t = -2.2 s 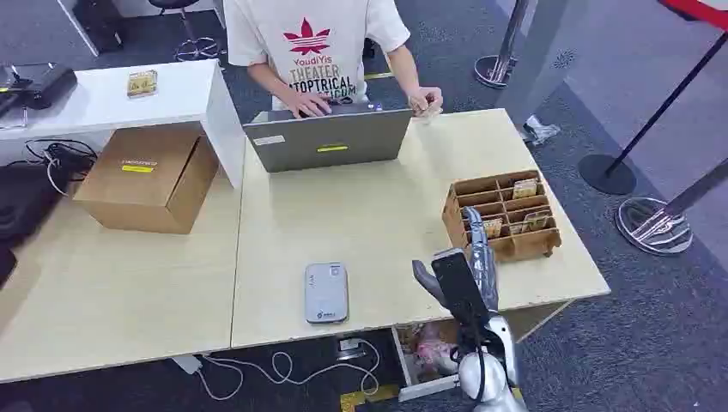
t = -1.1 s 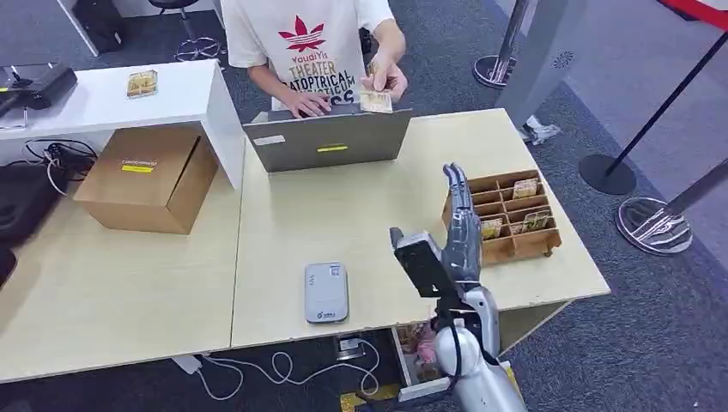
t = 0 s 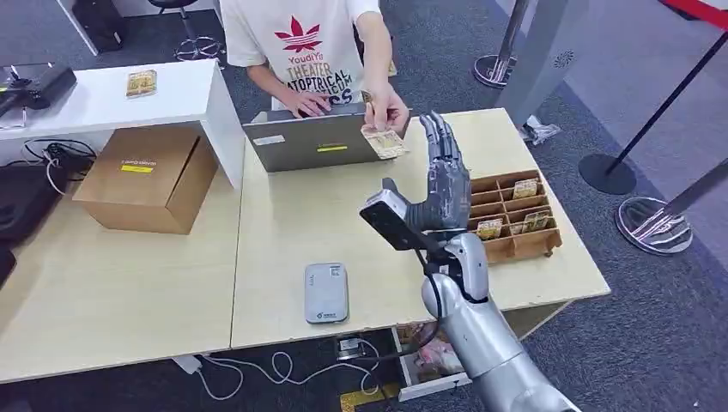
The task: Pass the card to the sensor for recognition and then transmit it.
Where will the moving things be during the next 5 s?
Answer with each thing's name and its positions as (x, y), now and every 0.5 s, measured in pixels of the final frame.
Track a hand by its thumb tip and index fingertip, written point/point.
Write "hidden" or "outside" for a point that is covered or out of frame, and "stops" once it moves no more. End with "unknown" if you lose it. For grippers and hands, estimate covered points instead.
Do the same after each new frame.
beige printed card: (384, 142) (372, 150) (374, 150) (376, 155) (379, 160) (379, 166) (377, 171) (375, 176) (369, 190) (355, 217) (341, 242)
yellow printed card: (371, 97) (369, 106) (369, 109) hidden hidden hidden hidden hidden (435, 124) (462, 155) (483, 181)
robot hand: (388, 180)/(423, 117) (382, 172)/(401, 116) (386, 168)/(391, 144) (389, 171)/(390, 155) (392, 175)/(391, 159) (393, 178)/(391, 163) (391, 181)/(389, 167) (390, 183)/(387, 172) (383, 195)/(380, 185) (369, 221)/(365, 211) (354, 243)/(351, 234)
human hand on the right: (380, 127)/(370, 126) (372, 137)/(363, 133) (373, 140)/(364, 135) (375, 143)/(366, 139) (378, 147)/(367, 144) (387, 144)/(377, 143) (405, 131)/(400, 133) (423, 118)/(422, 123) (441, 119)/(445, 127) (462, 140)/(468, 151) (477, 156)/(484, 172)

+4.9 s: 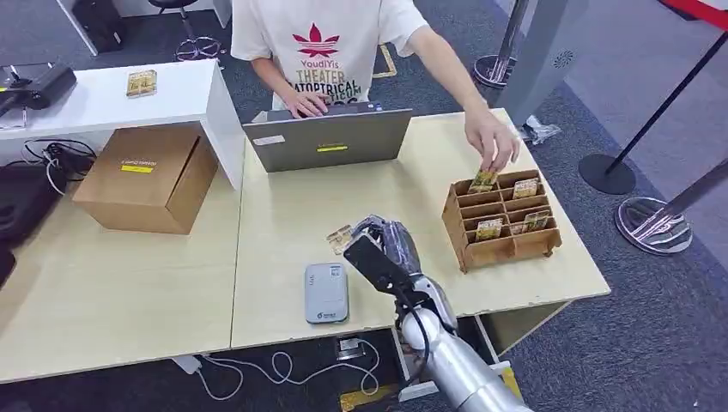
beige printed card: (344, 239) (329, 252) (318, 267) (323, 277) (328, 284) (326, 291) (325, 296) (325, 298) (325, 294) (321, 288) (330, 247)
yellow printed card: (483, 180) (483, 188) (483, 198) stops
robot hand: (357, 241)/(354, 232) (343, 252)/(340, 244) (333, 265)/(331, 257) (337, 274)/(336, 266) (343, 280)/(341, 271) (341, 288)/(341, 279) (340, 294)/(341, 284) (340, 296)/(341, 286) (339, 292)/(341, 282) (337, 287)/(337, 278) (347, 248)/(346, 239)
human hand on the left: (323, 100)/(326, 112) (323, 100)/(326, 112) (322, 100)/(327, 112) (323, 96)/(326, 108) (296, 90)/(294, 102) outside outside outside outside outside outside
human hand on the right: (478, 157)/(486, 171) (475, 152)/(482, 169) (470, 140)/(481, 146) (440, 142)/(449, 146) (435, 143)/(443, 148) stops

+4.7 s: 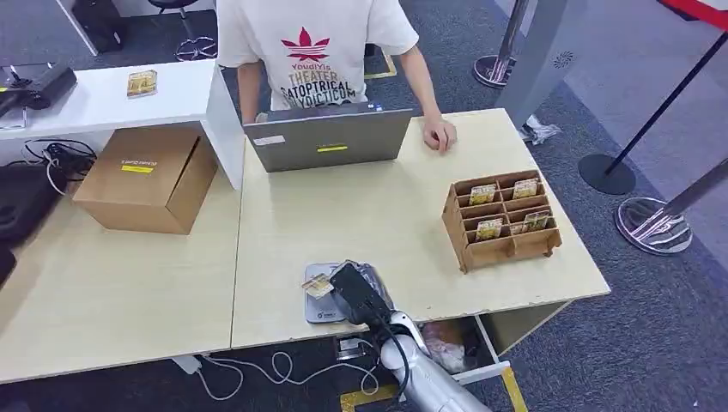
beige printed card: (320, 286) (337, 221) (354, 156) (368, 113) (374, 107) hidden hidden hidden (435, 138) stops
robot hand: (336, 286)/(336, 277) (354, 223)/(353, 214) (373, 160)/(370, 151) (388, 118)/(384, 109) (391, 114)/(393, 98) (383, 122)/(402, 85) (376, 129)/(412, 73) (390, 146)/(432, 76) (425, 176)/(452, 104) (443, 194)/(453, 125) (450, 199)/(458, 130)
human hand on the left: outside outside outside outside outside outside outside outside (290, 111)/(287, 120) (332, 99)/(337, 110) (333, 100)/(331, 110)
human hand on the right: (433, 145)/(442, 150) (434, 135)/(443, 141) (434, 126)/(443, 132) (409, 110)/(409, 114) (378, 97)/(366, 99) (394, 105)/(391, 109) (411, 112)/(416, 118) (424, 124)/(434, 128) (428, 136)/(438, 134) stops

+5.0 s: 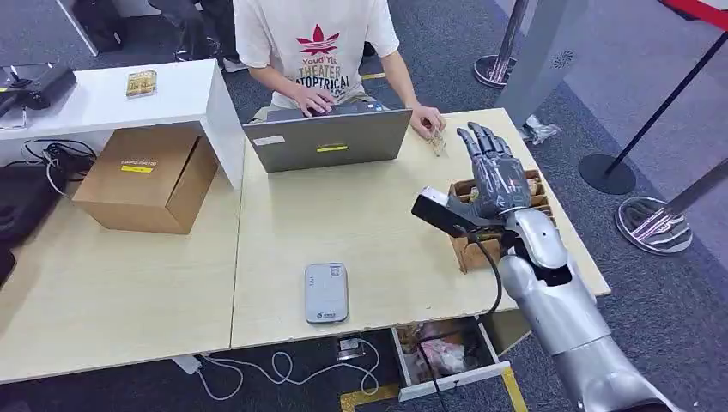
robot hand: (450, 199)/(458, 130) (455, 199)/(463, 132) (471, 196)/(468, 178) (473, 205)/(470, 182) (474, 214)/(472, 186) (477, 222)/(473, 190) (482, 224)/(476, 190) (484, 221)/(481, 186) (488, 217)/(485, 183) (491, 217)/(488, 186) (494, 221)/(492, 190)
human hand on the left: (333, 100)/(331, 110) (282, 88)/(280, 98) outside outside outside outside outside outside outside outside outside

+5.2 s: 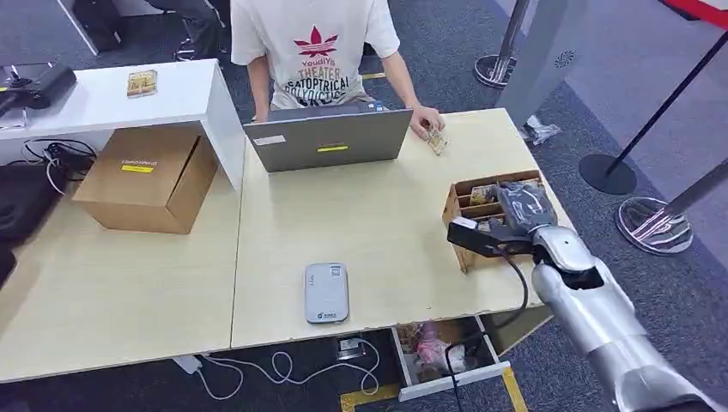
yellow printed card: (489, 230) (489, 230) (490, 230) (490, 231) (492, 234) (498, 238) (500, 232) (493, 196) hidden hidden hidden
robot hand: (495, 223)/(494, 191) (497, 230)/(491, 200) (499, 234)/(493, 208) (499, 238)/(493, 214) (501, 240)/(495, 221) (505, 240)/(501, 227) (509, 234)/(504, 222) (493, 194)/(484, 184) (480, 177)/(470, 168) (470, 152)/(460, 144) (443, 103)/(434, 94)
human hand on the right: (425, 137)/(437, 132) (425, 137)/(437, 132) (425, 137)/(437, 132) (425, 137)/(437, 132) (425, 137)/(437, 132) (425, 137)/(437, 132) (425, 136)/(437, 132) (424, 126)/(436, 125) (425, 132)/(436, 131) (418, 109)/(429, 114) (403, 87)/(427, 100)

